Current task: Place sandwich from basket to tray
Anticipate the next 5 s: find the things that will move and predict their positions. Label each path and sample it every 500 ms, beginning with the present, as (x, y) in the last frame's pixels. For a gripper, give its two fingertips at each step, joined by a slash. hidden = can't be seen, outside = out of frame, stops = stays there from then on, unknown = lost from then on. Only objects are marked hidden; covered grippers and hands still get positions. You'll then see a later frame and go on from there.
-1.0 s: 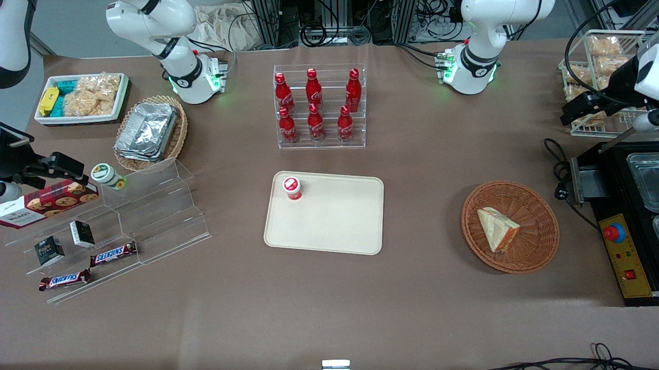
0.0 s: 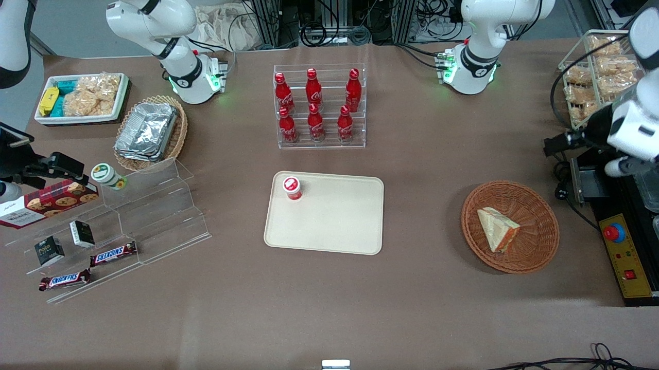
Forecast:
wrapped triangular sandwich: (497, 228) (497, 228) (497, 228) (497, 228) (511, 214) (539, 186) (526, 146) (440, 149) hidden hidden hidden
gripper: (549, 160)/(584, 152) (525, 214)/(556, 206) (506, 234)/(533, 226) (495, 240)/(519, 233) (502, 241)/(510, 239) (539, 204)/(546, 202) (536, 152)/(546, 150) (438, 153)/(444, 151) (381, 203)/(387, 201) (368, 210)/(372, 208) (365, 216)/(375, 212)

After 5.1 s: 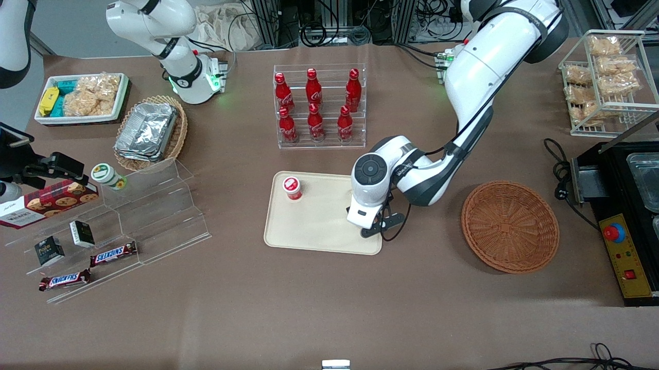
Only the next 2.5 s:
gripper: (364, 218)/(377, 213) (393, 227)/(419, 206) (472, 227)/(494, 201) (527, 219)/(558, 201) (585, 180)/(623, 171) (585, 157)/(622, 151)

